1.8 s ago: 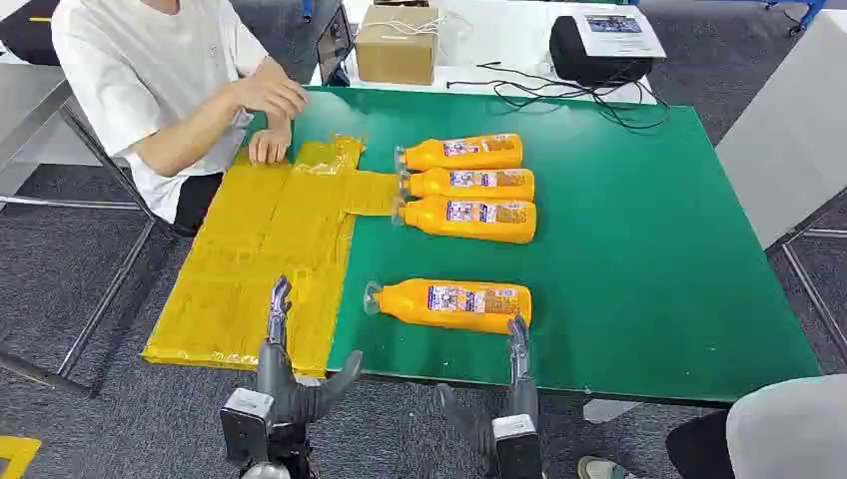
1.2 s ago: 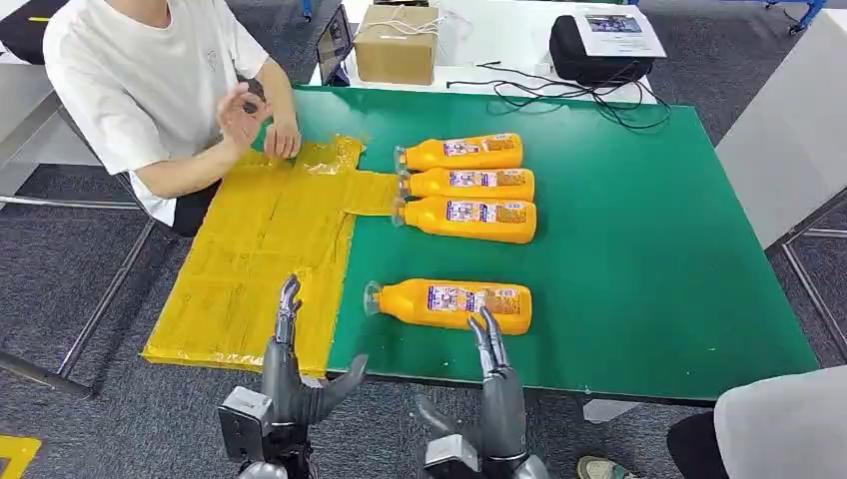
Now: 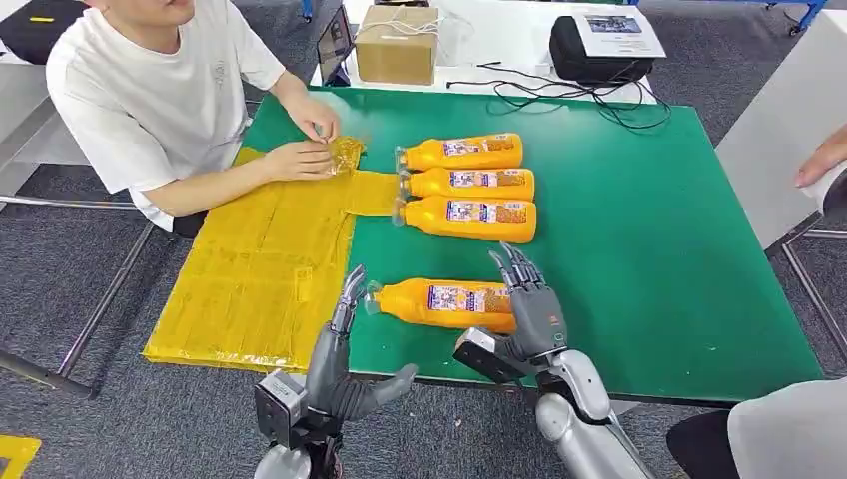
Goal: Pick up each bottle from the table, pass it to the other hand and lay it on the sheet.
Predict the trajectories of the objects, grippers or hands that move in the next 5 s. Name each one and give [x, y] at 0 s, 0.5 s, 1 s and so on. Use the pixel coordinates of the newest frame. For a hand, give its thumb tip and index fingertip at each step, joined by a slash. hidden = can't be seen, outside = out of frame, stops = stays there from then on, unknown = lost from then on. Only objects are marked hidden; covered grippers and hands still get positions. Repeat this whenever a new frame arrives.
orange detergent bottle: [450, 304] [450, 304] [449, 296] [448, 284] [447, 273] [445, 284] [443, 303] [420, 321] [384, 338] [362, 349] [363, 350]
white and black handheld device: [831, 189] [815, 178] [808, 192] [803, 212] [799, 232] hidden hidden hidden hidden hidden hidden
left robot hand: [414, 368]/[360, 266] [424, 370]/[374, 265] [425, 372]/[375, 267] [423, 373]/[373, 269] [421, 374]/[371, 272] [410, 376]/[362, 281] [397, 378]/[351, 294] [393, 374]/[351, 294] [395, 368]/[359, 285] [395, 366]/[367, 291] [397, 370]/[373, 307]
right robot hand: [466, 339]/[492, 251] [458, 337]/[474, 264] [459, 327]/[475, 265] [462, 315]/[482, 264] [465, 304]/[488, 262] [455, 327]/[482, 287] [438, 362]/[473, 322] [418, 384]/[450, 337] [395, 399]/[417, 338] [377, 412]/[393, 329] [383, 410]/[403, 306]
human hand (seated person) on the left: [308, 138]/[332, 148] [309, 138]/[332, 148] [308, 138]/[330, 149] [307, 138]/[328, 150] [305, 139]/[326, 151] [305, 142]/[326, 156] [307, 146]/[326, 161] [277, 154]/[292, 167] [226, 163]/[237, 175] [200, 164]/[208, 177] [199, 158]/[208, 170]
human hand (seated person) on the right: [319, 139]/[331, 140] [318, 136]/[328, 139] [317, 136]/[327, 140] [316, 138]/[327, 142] [315, 140]/[327, 144] [313, 142]/[325, 147] [311, 145]/[323, 152] [318, 126]/[336, 134] [332, 93]/[361, 102] [336, 73]/[371, 90] [329, 91]/[358, 109]
human hand (person with red bracelet) on the right: [842, 205]/[797, 183] [812, 198]/[769, 170] [800, 207]/[759, 187] [792, 219]/[753, 212] [784, 231]/[748, 236] outside outside outside outside outside outside

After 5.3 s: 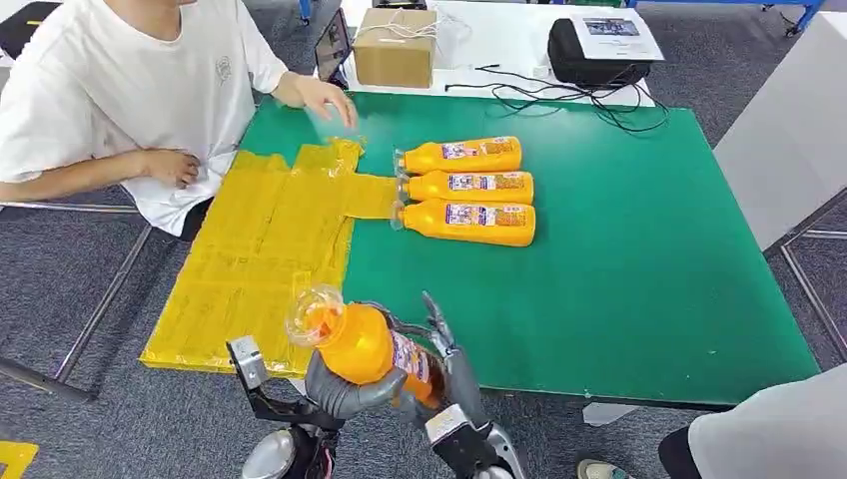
orange detergent bottle: [368, 348] [323, 318] [322, 305] [322, 292] [325, 286] [329, 282] [321, 258] [306, 220] [290, 182] [284, 175] [283, 175]
orange detergent bottle: [466, 220] [466, 220] [471, 223] [475, 226] [482, 259] [488, 299] [491, 315] [491, 315] [491, 315] [491, 315] [485, 298]
white and black handheld device: hidden [831, 344] [758, 319] [686, 294] [725, 249] [793, 199] hidden hidden hidden [797, 138] [771, 169]
left robot hand: [404, 372]/[377, 306] [367, 332]/[285, 303] [361, 321]/[312, 283] [356, 309]/[339, 262] [358, 302]/[347, 252] [362, 296]/[351, 245] [357, 296]/[328, 236] [344, 300]/[287, 225] [332, 304]/[246, 214] [341, 320]/[250, 220] [374, 318]/[297, 211]
right robot hand: [402, 397]/[425, 294] [572, 337]/[631, 253] [561, 337]/[622, 252] [551, 337]/[613, 252] [544, 337]/[607, 250] [538, 337]/[602, 248] [525, 342]/[584, 255] [508, 350]/[559, 268] [491, 357]/[534, 281] [518, 346]/[543, 272] [508, 326]/[526, 254]
human hand (seated person) on the left: [191, 156]/[200, 164] [163, 139]/[172, 146] [297, 165]/[312, 176] [431, 191]/[451, 207] [437, 180]/[456, 188] [411, 160]/[428, 156] [366, 153]/[380, 151] [306, 154]/[319, 166] [247, 156]/[257, 180] [154, 82]/[156, 73] [107, 16]/[99, 9]
human hand (seated person) on the right: [326, 116]/[348, 124] [196, 156]/[195, 176] [193, 167]/[190, 187] [190, 178]/[186, 198] outside outside outside outside [197, 185]/[196, 204] [193, 184]/[191, 203] [190, 184]/[186, 202]
human hand (person with red bracelet) on the right: outside [803, 307]/[766, 360] [736, 274]/[700, 306] [669, 241]/[634, 253] [705, 206]/[669, 218] [767, 170]/[729, 187] outside outside outside [797, 165]/[744, 132] [770, 197]/[716, 169]

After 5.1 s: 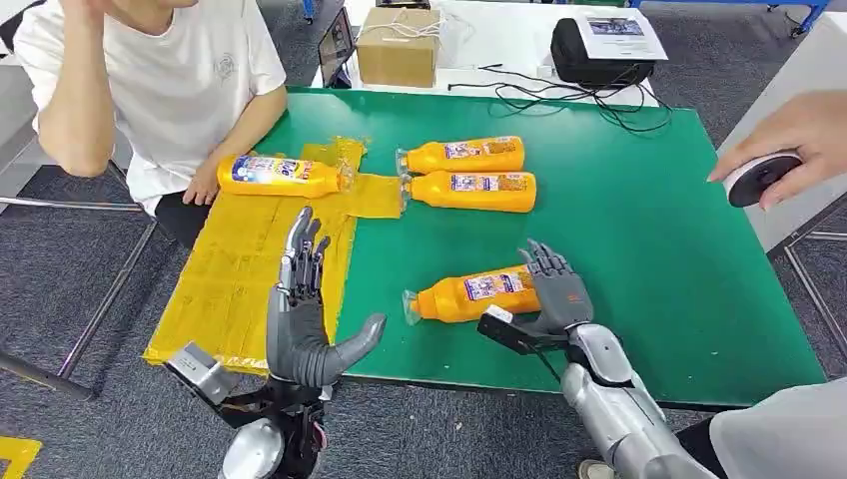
orange detergent bottle: [483, 294] [483, 294] [483, 292] [482, 288] [480, 277] [491, 277] [429, 302] [366, 320] [350, 317] stops
white and black handheld device: [765, 177] [760, 184] [791, 147] [835, 95] hidden hidden hidden hidden hidden hidden hidden
left robot hand: [381, 316]/[308, 208] [399, 318]/[335, 212] [408, 321]/[348, 213] [411, 324]/[353, 213] [382, 317]/[326, 232] [363, 328]/[308, 258] [379, 359]/[322, 288] [395, 376]/[339, 306] [393, 367]/[337, 305] [389, 362]/[335, 302] [394, 358]/[335, 303]
right robot hand: [504, 322]/[521, 250] [504, 319]/[519, 252] [505, 316]/[519, 256] [506, 312]/[519, 261] [486, 323]/[513, 275] [485, 329]/[523, 280] [434, 363]/[464, 294] [390, 393]/[403, 309] [379, 396]/[389, 310] [375, 393]/[387, 314] [393, 387]/[396, 298]
human hand (seated person) on the left: [101, 4]/[90, 0] [109, 11]/[100, 0] [143, 76]/[141, 75] [184, 157]/[191, 173] [184, 158]/[192, 174] [184, 160]/[192, 175] [184, 160]/[192, 175] [184, 160]/[192, 175] [184, 160]/[192, 175] [115, 68]/[115, 48] [110, 25]/[109, 5]
human hand (seated person) on the right: [189, 184]/[185, 202] [189, 186]/[185, 204] [183, 175]/[176, 192] [176, 159]/[165, 176] [176, 162]/[167, 179] [178, 164]/[169, 181] [179, 164]/[171, 181] [179, 164]/[171, 181] [179, 164]/[172, 182] [198, 174]/[194, 193] [203, 176]/[200, 196]
human hand (person with red bracelet) on the right: [764, 205]/[709, 179] [765, 208]/[715, 190] [792, 168]/[754, 150] [827, 112]/[802, 90] outside outside outside outside outside outside outside

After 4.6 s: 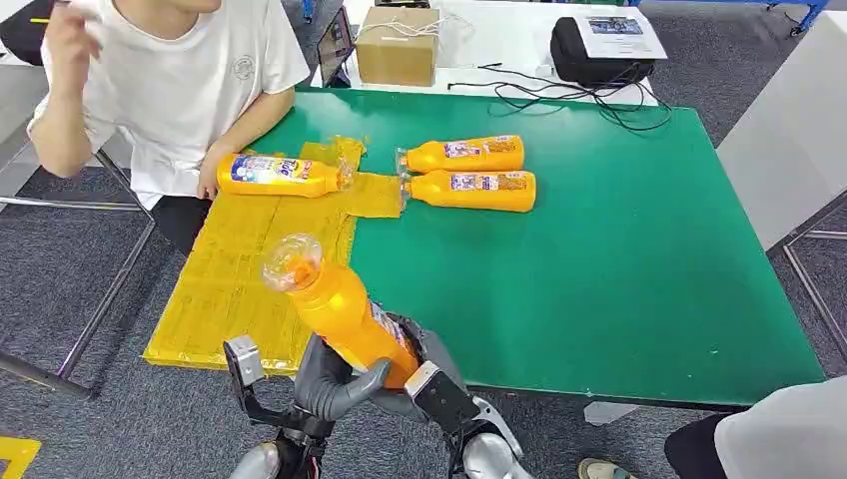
orange detergent bottle: [344, 315] [349, 319] [326, 291] [291, 266] [233, 256] [260, 263] [283, 268] [288, 267] [291, 268] [272, 244] [268, 218]
orange detergent bottle: [470, 191] [470, 191] [470, 191] [470, 191] [469, 203] [464, 264] [461, 312] stops
white and black handheld device: hidden hidden hidden [702, 363] [683, 327] [703, 289] [736, 246] [821, 187] hidden hidden [803, 132]
left robot hand: [388, 361]/[335, 302] [396, 357]/[335, 303] [350, 326]/[304, 270] [298, 297]/[267, 240] [241, 281]/[225, 227] [269, 284]/[256, 237] [294, 285]/[283, 243] [306, 281]/[289, 232] [338, 276]/[308, 211] [318, 247]/[267, 183] [323, 260]/[265, 185]
right robot hand: [375, 393]/[386, 315] [397, 385]/[398, 294] [428, 371]/[435, 286] [456, 358]/[467, 280] [468, 354]/[478, 278] [465, 367]/[476, 278] [461, 377]/[474, 278] [456, 374]/[466, 279] [454, 376]/[463, 281] [453, 382]/[463, 285] [458, 378]/[483, 287]
human hand (seated person) on the left: [98, 45]/[95, 16] [112, 20]/[112, 3] [229, 88]/[238, 76] [349, 147]/[366, 145] [456, 168]/[474, 186] [441, 182]/[459, 201] [390, 188]/[409, 209] [197, 163]/[217, 190] [184, 229]/[195, 264] [205, 223]/[210, 255] [219, 195]/[220, 223]
human hand (seated person) on the right: [203, 176]/[200, 196] [203, 176]/[200, 196] [203, 178]/[201, 197] [203, 179]/[202, 198] [206, 176]/[206, 196] outside outside [200, 159]/[206, 173] [189, 158]/[198, 170] [192, 161]/[199, 175] [195, 161]/[202, 176]
human hand (person with red bracelet) on the right: outside outside outside [683, 292]/[628, 299] [670, 265]/[617, 279] [713, 232]/[637, 254] [761, 195]/[670, 228] [826, 140]/[749, 196] [842, 155]/[802, 181] outside [807, 153]/[756, 123]

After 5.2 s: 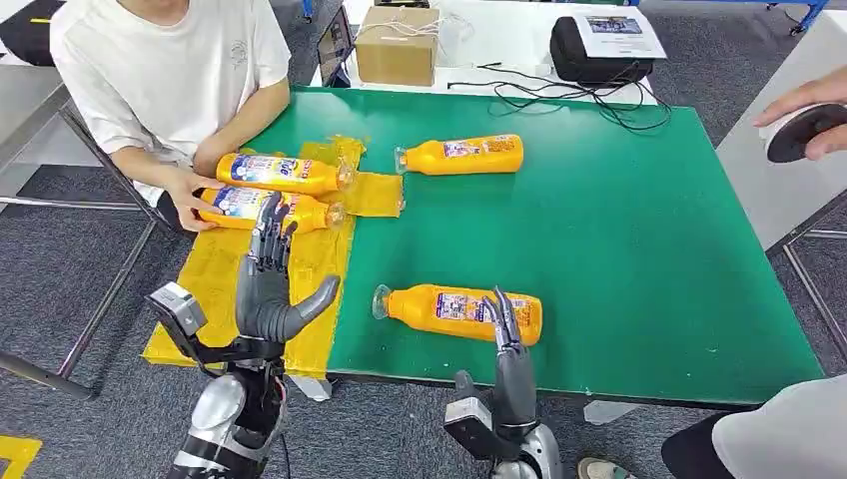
orange detergent bottle: [461, 312] [461, 311] [455, 292] [450, 285] [449, 288] [447, 300] [444, 313] [418, 324] [375, 335] [347, 344] [341, 349]
white and black handheld device: [803, 132] [731, 177] [718, 208] [715, 210] [717, 212] hidden hidden hidden hidden hidden hidden
left robot hand: [336, 278]/[278, 193] [385, 327]/[336, 243] [407, 326]/[364, 241] [421, 322]/[384, 234] [419, 317]/[380, 230] [382, 325]/[334, 248] [345, 334]/[288, 267] [348, 350]/[291, 279] [376, 372]/[326, 288] [391, 388]/[349, 296] [385, 391]/[354, 301]
right robot hand: [462, 374]/[496, 287] [498, 337]/[533, 269] [489, 322]/[508, 256] [472, 316]/[485, 252] [461, 313]/[474, 260] [450, 339]/[473, 286] [439, 364]/[473, 311] [424, 380]/[449, 323] [406, 388]/[409, 326] [389, 394]/[380, 330] [375, 397]/[370, 333]
human hand (seated person) on the left: [224, 185]/[222, 212] [168, 209]/[180, 213] [197, 187]/[204, 196] [201, 193]/[204, 207] [203, 189]/[209, 201] [204, 152]/[228, 158] [206, 116]/[248, 115] [248, 107]/[290, 110] [318, 116]/[347, 130] [322, 111]/[338, 119] [243, 88]/[251, 72]
human hand (seated person) on the right: [196, 160]/[203, 175] [197, 160]/[204, 176] [199, 162]/[203, 178] [201, 165]/[206, 180] [203, 167]/[208, 182] [203, 166]/[207, 182] [203, 166]/[207, 182] [204, 165]/[207, 181] [206, 163]/[208, 181] [209, 165]/[210, 182] [210, 169]/[212, 183]
human hand (person with red bracelet) on the right: [807, 153]/[756, 123] [733, 205]/[682, 175] [715, 239]/[670, 203] [709, 238]/[679, 200] [713, 239]/[687, 200] outside outside outside outside outside outside

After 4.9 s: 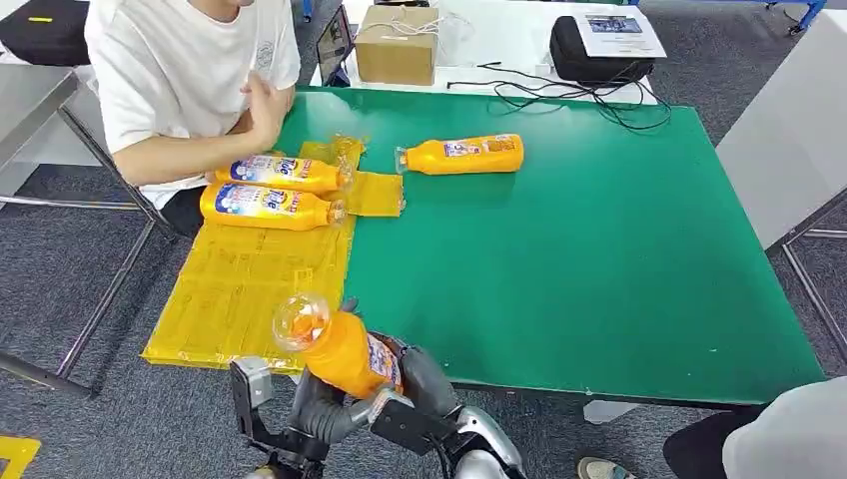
orange detergent bottle: [341, 349] [337, 347] [333, 345] [338, 342] [358, 331] [373, 314] [359, 304] [307, 271] [285, 265] [272, 266] [278, 271]
orange detergent bottle: [462, 155] [462, 155] [462, 155] [462, 155] [462, 155] [468, 165] [486, 225] [464, 303] [461, 308] stops
white and black handheld device: hidden hidden hidden hidden hidden hidden [822, 326] [738, 355] [692, 344] [678, 341] hidden
left robot hand: [386, 393]/[355, 300] [381, 384]/[350, 302] [375, 376]/[344, 303] [379, 371]/[347, 302] [387, 363]/[359, 289] [381, 349]/[368, 275] [366, 339]/[355, 266] [322, 299]/[317, 237] [302, 285]/[295, 235] [291, 282]/[290, 238] [297, 297]/[302, 238]
right robot hand: [375, 396]/[371, 335] [375, 400]/[367, 326] [376, 405]/[364, 316] [378, 405]/[365, 305] [384, 397]/[381, 311] [391, 387]/[404, 330] [402, 381]/[412, 321] [419, 369]/[415, 298] [427, 364]/[423, 300] [432, 359]/[429, 301] [434, 356]/[433, 297]
human hand (seated person) on the left: [245, 89]/[253, 73] [236, 87]/[242, 71] [228, 86]/[231, 70] [238, 79]/[245, 70] [336, 96]/[352, 95] [455, 151]/[473, 153] [474, 207]/[486, 215] [441, 260]/[423, 280] [308, 146]/[309, 164] [211, 103]/[219, 113] [193, 202]/[195, 228]
human hand (person with red bracelet) on the right: outside outside outside outside outside outside [824, 305]/[790, 308] [729, 282]/[673, 285] [666, 276]/[619, 289] [665, 256]/[620, 276] [774, 161]/[725, 190]

